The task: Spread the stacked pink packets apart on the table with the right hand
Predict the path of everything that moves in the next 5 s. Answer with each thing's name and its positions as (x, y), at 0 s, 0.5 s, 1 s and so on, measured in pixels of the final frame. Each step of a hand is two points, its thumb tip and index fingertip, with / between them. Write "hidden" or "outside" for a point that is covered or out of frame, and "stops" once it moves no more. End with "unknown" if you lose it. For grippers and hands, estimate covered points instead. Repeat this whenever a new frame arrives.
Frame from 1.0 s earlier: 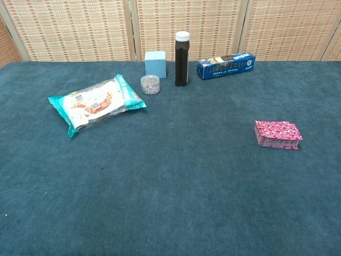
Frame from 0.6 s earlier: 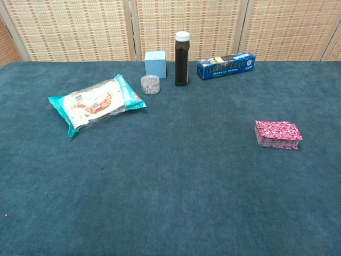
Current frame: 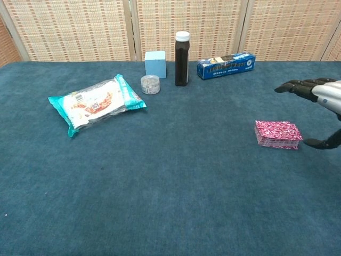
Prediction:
pink patterned packet bundle: (278, 131) (278, 131) (278, 131) (278, 131) (279, 132) (280, 131) (278, 127) (259, 123) (225, 142) (226, 148) (226, 148)
right robot hand: (304, 141)/(275, 90) (286, 144)/(259, 104) (283, 145)/(261, 116) (281, 145)/(263, 122) (280, 143)/(264, 123) (279, 142)/(265, 123) (274, 137)/(263, 118) (259, 135)/(243, 112) (224, 154)/(207, 129) (239, 155)/(212, 117) (275, 147)/(250, 113)

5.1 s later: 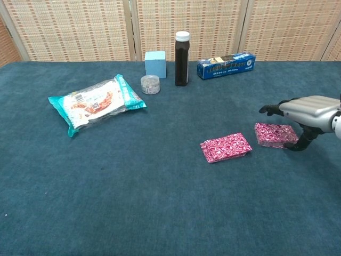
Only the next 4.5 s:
pink patterned packet bundle: (277, 135) (277, 135) (278, 136) (277, 137) (276, 135) (274, 132) (272, 150) (273, 182) (274, 185) (274, 185)
right robot hand: (285, 145)/(259, 111) (284, 146)/(263, 121) (281, 146)/(265, 127) (280, 147)/(263, 128) (277, 145)/(262, 126) (276, 143)/(259, 122) (277, 163)/(253, 138) (283, 195)/(249, 163) (308, 175)/(271, 131) (340, 144)/(310, 93)

